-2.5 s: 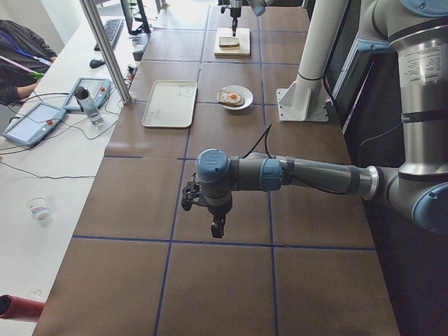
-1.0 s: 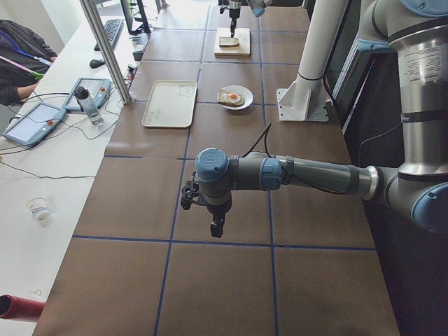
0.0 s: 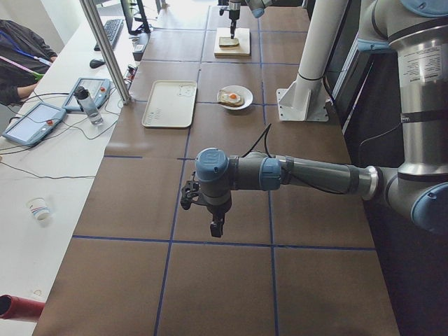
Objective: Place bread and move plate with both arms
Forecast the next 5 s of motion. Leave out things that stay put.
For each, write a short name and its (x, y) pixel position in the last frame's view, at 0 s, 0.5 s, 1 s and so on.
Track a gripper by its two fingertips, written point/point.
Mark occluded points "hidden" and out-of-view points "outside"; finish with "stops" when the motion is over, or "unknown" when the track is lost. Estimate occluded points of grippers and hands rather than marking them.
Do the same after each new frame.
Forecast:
plain bread slice: (229, 41) (229, 41) (229, 41) (228, 41) (227, 40) (225, 38) (223, 44) (219, 58) (216, 71) (225, 85) (227, 89)
robot's right gripper: (233, 39)/(234, 37) (234, 40)/(234, 38) (234, 40)/(235, 39) (235, 39)/(235, 39) (235, 37)/(235, 36) (233, 33)/(233, 33) (226, 30)/(226, 30) (219, 39)/(219, 39) (225, 64)/(225, 64) (234, 79)/(234, 79) (236, 86)/(236, 86)

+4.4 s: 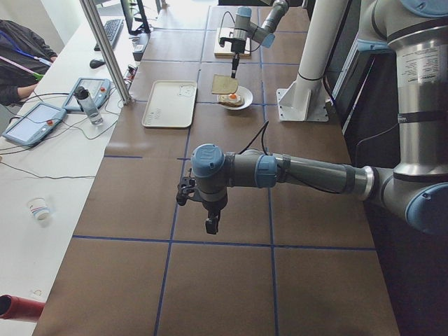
plain bread slice: (225, 85) (227, 89) (229, 93) stops
robot's left gripper: (216, 230)/(221, 206) (215, 230)/(220, 206) (214, 230)/(220, 206) (214, 229)/(220, 206) (214, 230)/(220, 206) (214, 228)/(220, 205) (208, 223)/(215, 200) (194, 213)/(206, 192) (189, 202)/(198, 180) (196, 172)/(203, 152) (215, 143)/(220, 125)
robot's right gripper: (233, 78)/(233, 78) (235, 85)/(235, 85) (238, 88)/(238, 88) (239, 89)/(239, 89) (238, 90)/(238, 89) (225, 78)/(225, 76) (210, 55)/(210, 50) (218, 26)/(214, 21) (234, 8)/(229, 3) (237, 3)/outside (237, 3)/outside

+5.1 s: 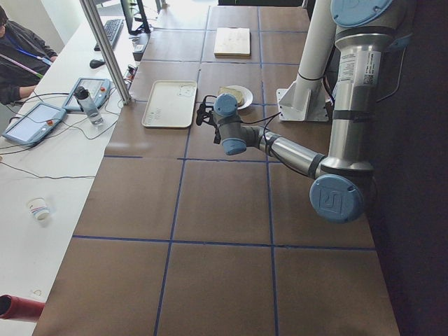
plain bread slice: (230, 95) (230, 95) (230, 95) (230, 95) (230, 95) (230, 95) (229, 94) (229, 93) (228, 90) (213, 90) (192, 90)
white round plate: (234, 97) (234, 97) (234, 97) (234, 97) (234, 97) (234, 97) (234, 97) (234, 96) (233, 94) (218, 94) (197, 94)
toast with fried egg: (230, 98) (230, 98) (230, 98) (230, 98) (230, 98) (230, 98) (230, 98) (230, 97) (229, 94) (214, 94) (193, 95)
robot's left gripper: (218, 139)/(222, 121) (226, 123)/(227, 106) (234, 115)/(234, 99) (238, 111)/(238, 99) (238, 112)/(238, 100) (238, 111)/(238, 102) (237, 109)/(237, 104) (237, 105)/(237, 104) (237, 102)/(237, 101) (229, 97)/(229, 96) (208, 98)/(208, 97)

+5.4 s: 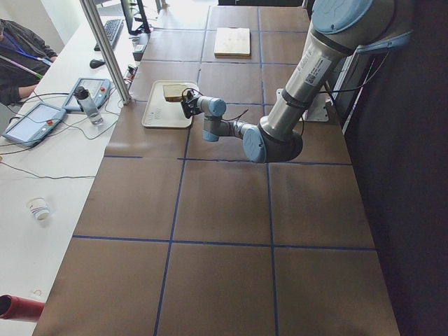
plain bread slice: (176, 91) (172, 95) (167, 99) stops
white round plate: (181, 94) (176, 98) (172, 101) stops
toast with fried egg: (176, 95) (172, 99) (168, 102) hidden hidden hidden (168, 104) stops
robot's left gripper: (187, 101)/(187, 101) (179, 108)/(178, 107) (179, 114)/(176, 105) (177, 120)/(171, 104) (171, 129)/(166, 111) (163, 163)/(166, 144) (154, 196)/(164, 177) (153, 208)/(167, 189) (188, 231)/(198, 208) (208, 250)/(213, 225) (214, 252)/(219, 227)

